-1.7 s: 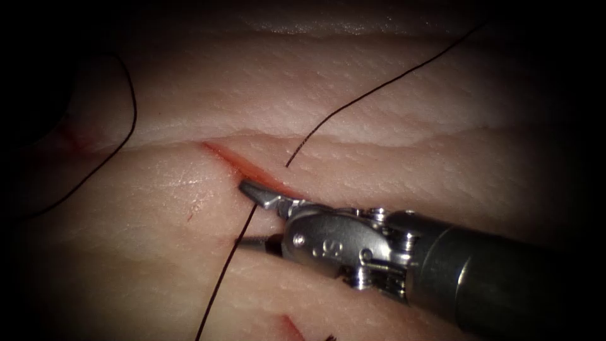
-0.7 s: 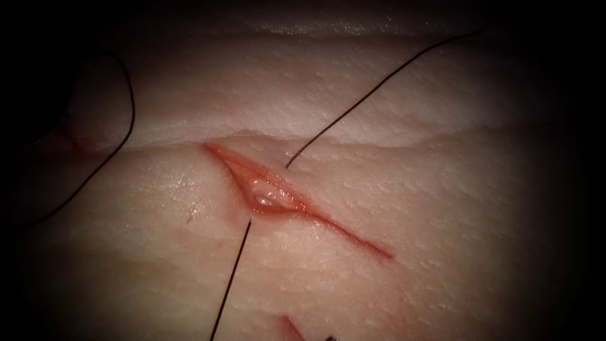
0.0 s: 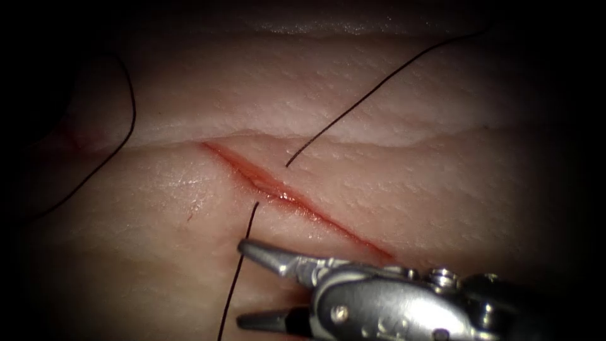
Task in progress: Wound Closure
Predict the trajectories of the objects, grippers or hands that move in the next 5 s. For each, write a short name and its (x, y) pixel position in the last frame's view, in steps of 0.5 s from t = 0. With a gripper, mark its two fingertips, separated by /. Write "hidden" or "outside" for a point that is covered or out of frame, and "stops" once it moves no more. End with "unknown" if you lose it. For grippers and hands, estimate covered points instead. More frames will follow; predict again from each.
right gripper: (240, 245)/(238, 322) (241, 211)/(238, 276) (238, 218)/(237, 257) (234, 259)/(234, 269) outside (193, 300)/(195, 321) (226, 227)/(225, 271) (239, 203)/(237, 254) (222, 252)/(222, 287) (205, 301)/(208, 321) (204, 302)/(207, 322)

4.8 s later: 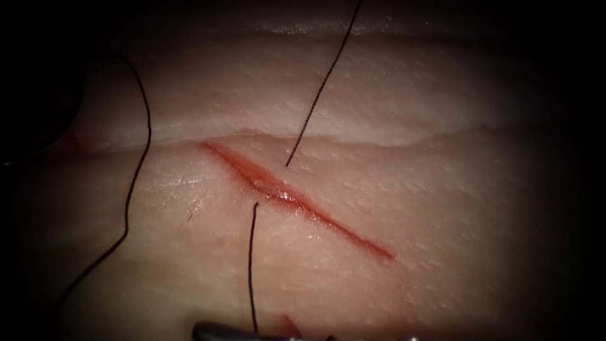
black suture thread: (252, 227) (255, 227) (259, 227) (260, 228) (253, 231) (259, 229) (274, 224) (275, 225) (277, 225) (260, 234) (248, 240)
right gripper: (195, 331)/(199, 340) (218, 259)/(219, 294) (241, 187)/(239, 246) (235, 249)/(235, 260) outside outside (234, 248)/(240, 319) (246, 240)/(250, 288) (259, 231)/(260, 256) (239, 283)/(240, 294) outside

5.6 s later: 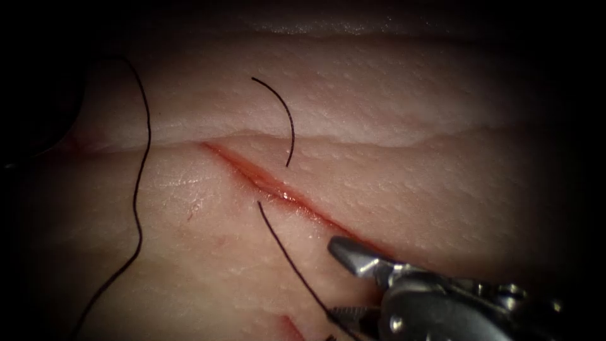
black suture thread: (273, 232) (280, 231) (282, 231) (283, 230) (283, 219) (283, 210) stops
left gripper: outside outside outside outside outside outside outside outside outside (232, 171)/(266, 329) (333, 217)/(355, 339)
right gripper: (330, 243)/(328, 314) (347, 134)/(329, 206) (271, 97)/(272, 102) (273, 99)/(272, 105) (268, 78)/(254, 107) (278, 64)/(253, 113) (343, 77)/(316, 132) (388, 83)/(361, 144) (386, 94)/(363, 157) (409, 106)/(386, 169) (421, 116)/(399, 179)

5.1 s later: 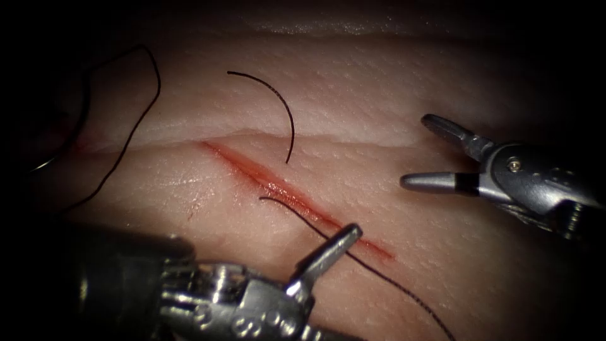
black suture thread: (282, 206) (282, 206) (278, 210) (252, 215) (219, 215) (212, 212) (223, 206) (243, 192) (263, 177) (269, 169) (208, 183)
left gripper: (358, 228)/(377, 340) (412, 254)/(419, 340) (408, 272)/(411, 314) (354, 269)/(354, 285) (289, 262)/(288, 277) (280, 266)/(277, 280) (271, 230)/(267, 299) (280, 212)/(278, 319) (301, 230)/(303, 324) (310, 270)/(310, 299) (189, 216)/(190, 231)
right gripper: (423, 118)/(401, 181) (420, 126)/(399, 188) (421, 130)/(400, 191) (376, 134)/(360, 200) (272, 146)/(266, 219) (214, 164)/(216, 234) (214, 168)/(216, 201) (232, 151)/(232, 162) (245, 132)/(245, 142) (248, 134)/(248, 144) (260, 151)/(260, 161)

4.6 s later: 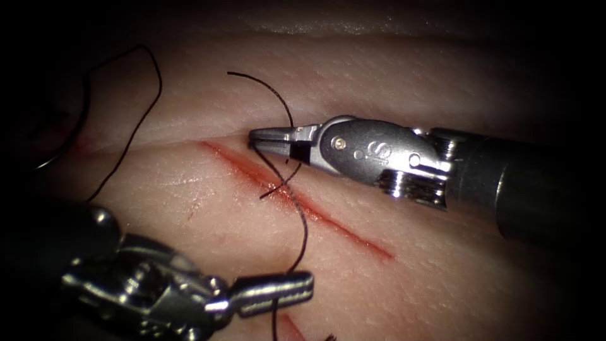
black suture thread: (271, 168) (193, 187) (164, 167) (152, 169) (149, 188) (145, 207) (180, 194) (198, 194) (185, 192) (194, 186) (208, 180)
left gripper: (312, 278)/(312, 294) (158, 200)/(160, 215) (136, 182)/(139, 196) (139, 169)/(142, 183) (152, 158)/(155, 171) (165, 146)/(168, 159) (202, 148)/(205, 161) (223, 168)/(225, 181) (218, 156)/(220, 171) (232, 129)/(232, 143) (250, 98)/(249, 112)
right gripper: (249, 134)/(249, 145) (263, 155)/(262, 165) (293, 115)/(285, 167) (283, 102)/(275, 158) (248, 109)/(243, 142) (212, 117)/(211, 126) (201, 124)/(200, 135) (186, 102)/(184, 113) (201, 79)/(185, 130) (191, 108)/(184, 170) (176, 152)/(182, 215)

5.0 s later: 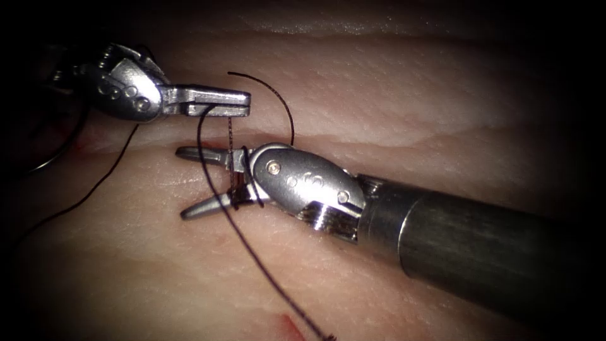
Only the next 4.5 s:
black suture thread: (208, 180) (206, 182) (187, 193) (184, 204) (198, 199) (217, 199) (229, 188) (229, 188) (219, 189) (221, 174)
left gripper: (250, 98)/(249, 112) (241, 112)/(240, 123) (223, 140)/(221, 152) (221, 166)/(220, 178) (234, 182)/(233, 193) (251, 183)/(250, 195) (265, 157)/(264, 170) (262, 159)/(262, 170) (253, 170)/(253, 182) (231, 110)/(231, 120)
right gripper: (176, 152)/(182, 215) (188, 186)/(192, 210) (199, 171)/(203, 201) (213, 124)/(212, 189) (228, 111)/(217, 169) (246, 98)/(220, 148) (271, 78)/(238, 123) (279, 82)/(246, 124) (266, 102)/(261, 110) (253, 114)/(247, 122)

